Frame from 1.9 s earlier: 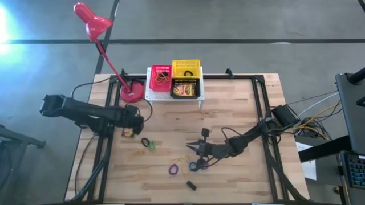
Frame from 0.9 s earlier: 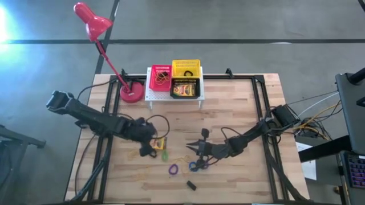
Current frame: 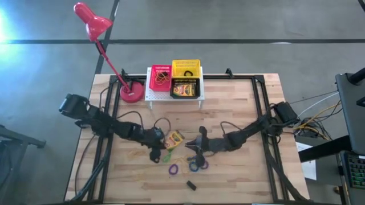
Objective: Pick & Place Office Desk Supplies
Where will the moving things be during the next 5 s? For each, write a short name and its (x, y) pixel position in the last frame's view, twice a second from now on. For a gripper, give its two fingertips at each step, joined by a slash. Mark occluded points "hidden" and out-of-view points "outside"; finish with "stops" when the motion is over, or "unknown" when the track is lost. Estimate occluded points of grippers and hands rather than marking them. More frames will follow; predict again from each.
yellow crayon box: (173, 140) (175, 140) (180, 139) (180, 139) (182, 140) (188, 130) (189, 139) (190, 142) (188, 145) stops
robot's left gripper: (166, 148)/(166, 149) (163, 145)/(163, 145) (171, 140)/(171, 140) (173, 138)/(173, 138) (168, 134)/(168, 134) (166, 132)/(166, 132) (172, 136)/(172, 137) (182, 140)/(181, 149) (187, 142)/(186, 148) (185, 145)/(184, 146) (184, 144)/(184, 146)
robot's right gripper: (185, 145)/(185, 144) (185, 137)/(188, 133) (186, 141)/(190, 137) (188, 142)/(190, 139) (190, 143)/(190, 143) (194, 132)/(194, 132) (191, 142)/(191, 142) (190, 146)/(190, 146) (190, 148)/(190, 148) (190, 149)/(192, 143) (187, 145)/(188, 136)

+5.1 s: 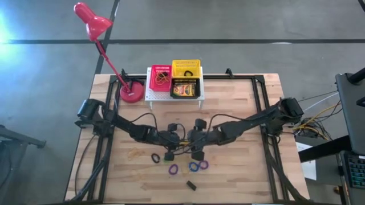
yellow crayon box: (186, 144) (185, 134) (185, 124) (184, 110) (183, 89) stops
purple hair tie: (204, 165) (204, 165) (204, 165) (204, 165) (204, 165) (204, 165) (204, 165) (204, 165) (204, 165) (204, 165) (197, 151)
robot's left gripper: (184, 144)/(183, 146) (182, 143)/(181, 147) (168, 132)/(168, 138) (165, 129)/(165, 135) (164, 130)/(165, 136) (165, 130)/(165, 136) (165, 130)/(166, 136) (165, 130)/(166, 136) (167, 131)/(167, 138) stops
robot's right gripper: (187, 146)/(188, 137) (186, 147)/(186, 143) (186, 143)/(186, 142) (184, 107)/(185, 106) (187, 87)/(188, 87) (185, 89)/(189, 87) (186, 94)/(189, 92) (185, 91)/(193, 85) (188, 119)/(193, 110) (202, 167)/(204, 159) (203, 161)/(203, 158)

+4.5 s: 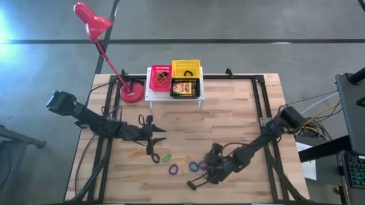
purple hair tie: (204, 165) (197, 151) (191, 138) (186, 114) (181, 87) (179, 71) stops
blue hair tie: (193, 166) (193, 166) (193, 166) (193, 166) (193, 166) (193, 166) (193, 166) (195, 163) (199, 155) (196, 131) (185, 83)
tan rubber band: (186, 164) (186, 164) (186, 164) (186, 164) (186, 164) (186, 164) (186, 164) (187, 163) (190, 162) (194, 161) (198, 160)
robot's right gripper: (202, 167)/(204, 159) (203, 161)/(203, 158) (188, 148)/(188, 147) (187, 81)/(188, 80) (191, 65)/(193, 63) (187, 74)/(191, 69) (190, 141)/(190, 134) (195, 168)/(194, 161) (203, 160)/(203, 159) (194, 136)/(195, 135) (185, 81)/(186, 80)

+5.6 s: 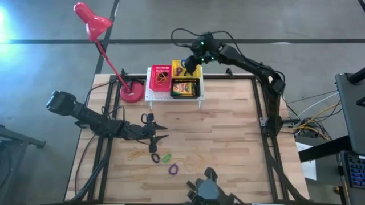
tan rubber band: (199, 159) (199, 159) (199, 159) (199, 159) (197, 156) (195, 152) (193, 148) (193, 148) (189, 144) (175, 122) (162, 84)
robot's left gripper: (168, 129)/(169, 136) (167, 130)/(168, 136) (167, 130)/(168, 136) (169, 129)/(170, 135) (170, 136)/(169, 143) (186, 142)/(185, 148) (192, 143)/(191, 150) (193, 143)/(193, 147) (192, 145)/(192, 145) (174, 113)/(174, 113) (159, 68)/(159, 69)
robot's right gripper: (185, 62)/(187, 61) (187, 82)/(188, 78) (200, 152)/(200, 147) (198, 159)/(200, 155) (203, 158)/(203, 157) (195, 142)/(195, 142) (194, 145)/(194, 145) (193, 145)/(193, 145) (195, 146)/(195, 146) (203, 134)/(206, 131) (203, 133)/(205, 132)

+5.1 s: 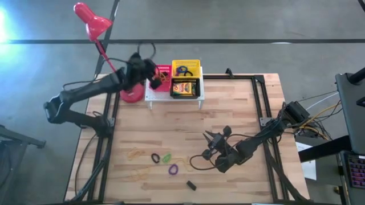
tan rubber band: (183, 163) (183, 163) (183, 163) (183, 163) (183, 163) (184, 160) (186, 151) (187, 143) (188, 140) (188, 140) (185, 135)
robot's left gripper: (155, 65)/(157, 66) (166, 80)/(168, 91) (170, 132)/(169, 145) (160, 143)/(159, 154) (161, 140)/(161, 150) (161, 139)/(161, 149) (162, 137)/(162, 146) (177, 130)/(177, 140) (194, 134)/(194, 144) (195, 139)/(195, 142) (194, 142)/(194, 142)
robot's right gripper: (203, 133)/(205, 132) (203, 133)/(205, 132) (202, 136)/(203, 135) (196, 167)/(196, 163) (187, 174)/(186, 166) (193, 166)/(192, 162) (193, 147)/(193, 147) (190, 136)/(190, 136) (189, 137)/(189, 137) stops

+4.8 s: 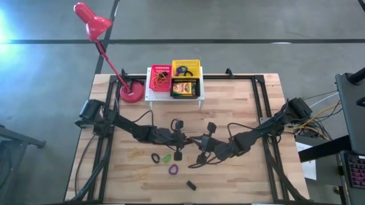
tan rubber band: (188, 141) (181, 126) (173, 106) (161, 76) (162, 79) stops
robot's left gripper: (195, 142)/(195, 142) (191, 137)/(191, 137) (174, 94)/(174, 94) (159, 65)/(160, 66) (160, 63)/(164, 69) (154, 67)/(159, 73) (164, 133)/(163, 140) (156, 150)/(155, 157) (156, 150)/(155, 156) (159, 156)/(159, 158) (164, 151)/(164, 152)
robot's right gripper: (190, 138)/(190, 137) (195, 139)/(197, 135) (206, 134)/(209, 130) (204, 134)/(207, 130) (204, 133)/(207, 130) (204, 133)/(207, 130) (202, 135)/(205, 132) (200, 135)/(203, 131) (199, 132)/(201, 128) stops

